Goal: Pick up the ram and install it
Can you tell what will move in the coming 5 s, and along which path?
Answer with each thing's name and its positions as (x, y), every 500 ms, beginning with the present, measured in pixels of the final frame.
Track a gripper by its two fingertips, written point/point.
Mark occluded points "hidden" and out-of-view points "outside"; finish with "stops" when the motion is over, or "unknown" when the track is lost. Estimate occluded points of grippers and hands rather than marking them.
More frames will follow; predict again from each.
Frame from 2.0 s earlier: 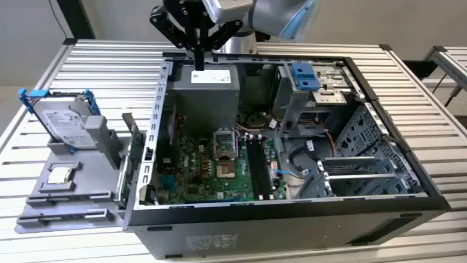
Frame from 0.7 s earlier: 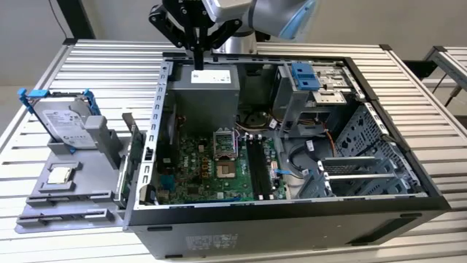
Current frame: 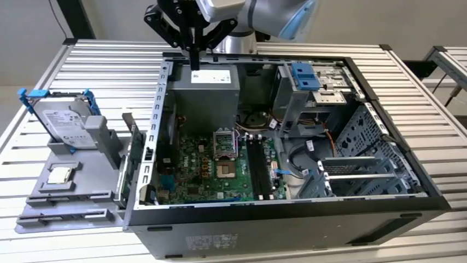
gripper: (196, 66)/(196, 66) (192, 66)/(192, 66) (189, 66)/(189, 66) (185, 66)/(185, 66) (180, 66)/(180, 66) (176, 66)/(176, 66) (171, 66)/(171, 66) (167, 66)/(167, 66) (162, 66)/(162, 66) (156, 66)/(156, 66) (147, 66)/(147, 66)

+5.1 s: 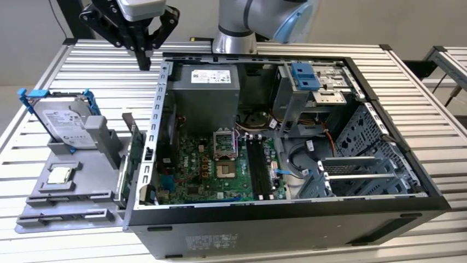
gripper: (146, 66)/(146, 66) (135, 66)/(135, 66) (124, 66)/(124, 66) (112, 66)/(112, 66) (100, 66)/(100, 66) (89, 66)/(89, 66) (78, 66)/(78, 66) (67, 66)/(67, 66) (56, 66)/(56, 66) (49, 66)/(49, 66) (43, 66)/(43, 66)

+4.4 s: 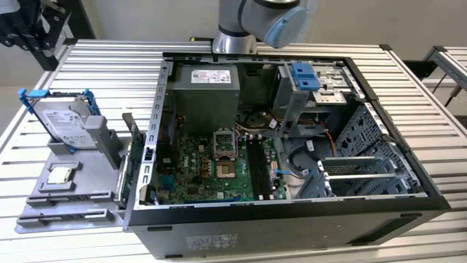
gripper: (50, 66)/(50, 66) (44, 66)/(44, 66) (37, 66)/(37, 66) (36, 66)/(36, 66) (34, 70)/(34, 70) (29, 76)/(29, 76) (24, 82)/(24, 82) (20, 88)/(20, 88) (16, 94)/(16, 94) (12, 100)/(12, 100) (7, 106)/(7, 106)

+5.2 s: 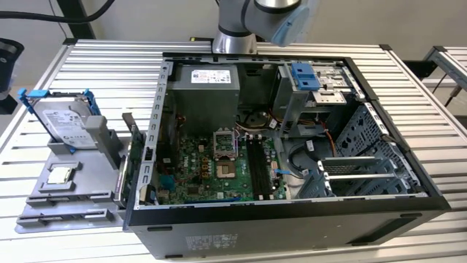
gripper: (5, 109)/(5, 109) outside outside outside stops

